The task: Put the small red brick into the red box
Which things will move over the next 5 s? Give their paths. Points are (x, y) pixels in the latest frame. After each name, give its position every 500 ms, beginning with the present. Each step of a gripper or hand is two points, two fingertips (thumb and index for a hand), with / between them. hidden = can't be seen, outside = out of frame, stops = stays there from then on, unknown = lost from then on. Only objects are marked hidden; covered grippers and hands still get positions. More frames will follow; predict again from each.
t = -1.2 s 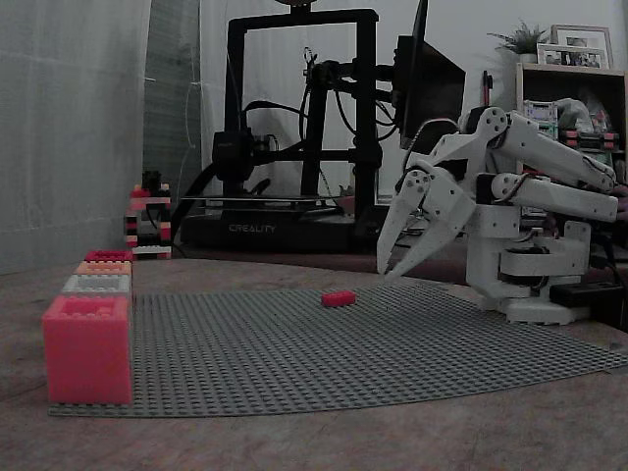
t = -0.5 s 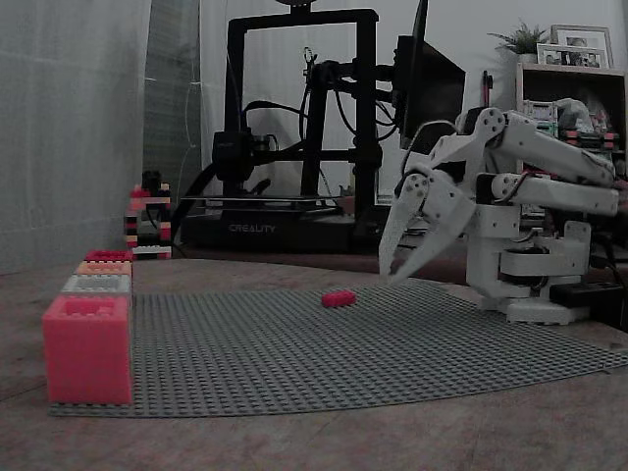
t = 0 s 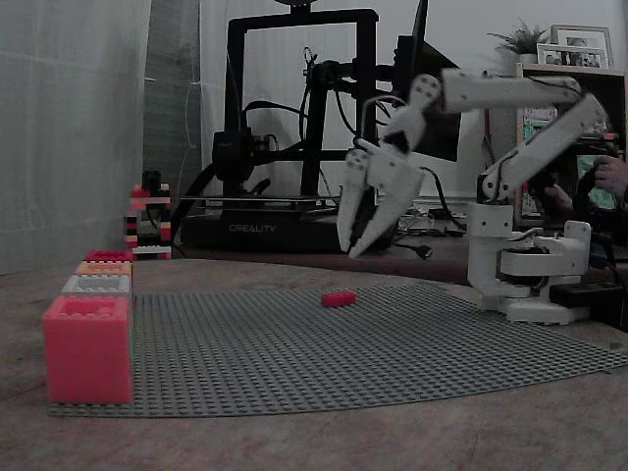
small red brick: (339, 299) (339, 299) (339, 299) (339, 299) (280, 268) (222, 237) (160, 223) (112, 239) (103, 251) hidden hidden
human hand on the left: (547, 189)/(538, 197) (536, 195)/(531, 202) (537, 200)/(532, 206) (537, 202)/(533, 208) (522, 188)/(518, 188) (507, 173)/(503, 169) (494, 168)/(487, 162) (488, 171)/(477, 169) (498, 174)/(488, 174) (524, 183)/(517, 189) (545, 190)/(541, 200)
human hand on the right: (603, 162)/(595, 162) (591, 150)/(583, 150) (589, 147)/(580, 148) (597, 138)/(579, 147) (588, 138)/(571, 148) (578, 138)/(564, 148) (567, 142)/(554, 151) (559, 146)/(547, 156) (571, 151)/(560, 160) (600, 164)/(592, 172) (623, 175)/(617, 181)
gripper: (348, 255)/(348, 255) (341, 279)/(339, 279) (337, 292)/(320, 287) (351, 301)/(334, 298) (345, 304)/(335, 303) (274, 264)/(265, 261) (153, 217)/(146, 211) (117, 250)/(110, 242) (114, 250)/(103, 237) (185, 172)/(185, 172) (378, 272)/(378, 272)

